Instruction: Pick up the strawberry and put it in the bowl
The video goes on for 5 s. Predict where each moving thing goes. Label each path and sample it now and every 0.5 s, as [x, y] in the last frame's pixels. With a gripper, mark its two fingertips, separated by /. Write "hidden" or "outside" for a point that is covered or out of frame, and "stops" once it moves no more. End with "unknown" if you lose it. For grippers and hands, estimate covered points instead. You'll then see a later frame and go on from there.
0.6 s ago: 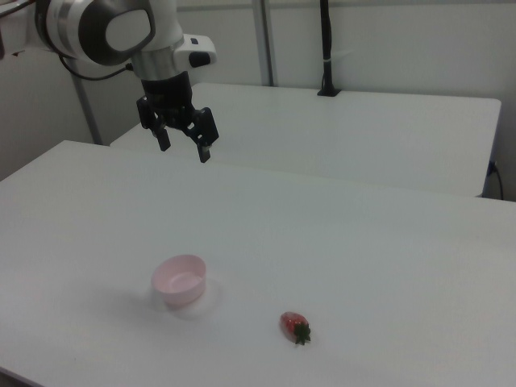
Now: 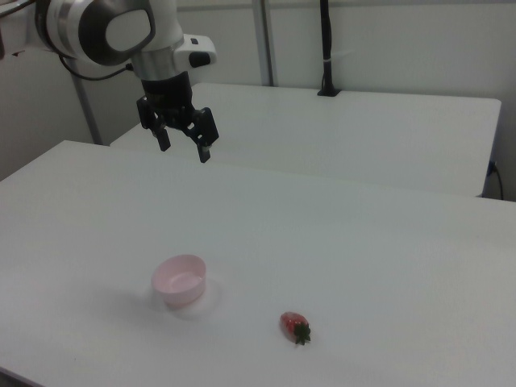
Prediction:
red strawberry: [295, 327] [295, 327] [295, 327] [295, 327] [295, 328] [295, 329] [257, 306] [212, 278] [183, 266] [184, 280] [185, 285]
gripper: [205, 160]/[169, 150] [212, 164]/[174, 154] [254, 209]/[204, 215] [303, 269]/[256, 278] [320, 306]/[276, 317] [313, 326]/[281, 332] [300, 317]/[281, 320] [233, 266]/[214, 269] [191, 271]/[171, 272] [203, 252]/[164, 255] [188, 186]/[154, 183]

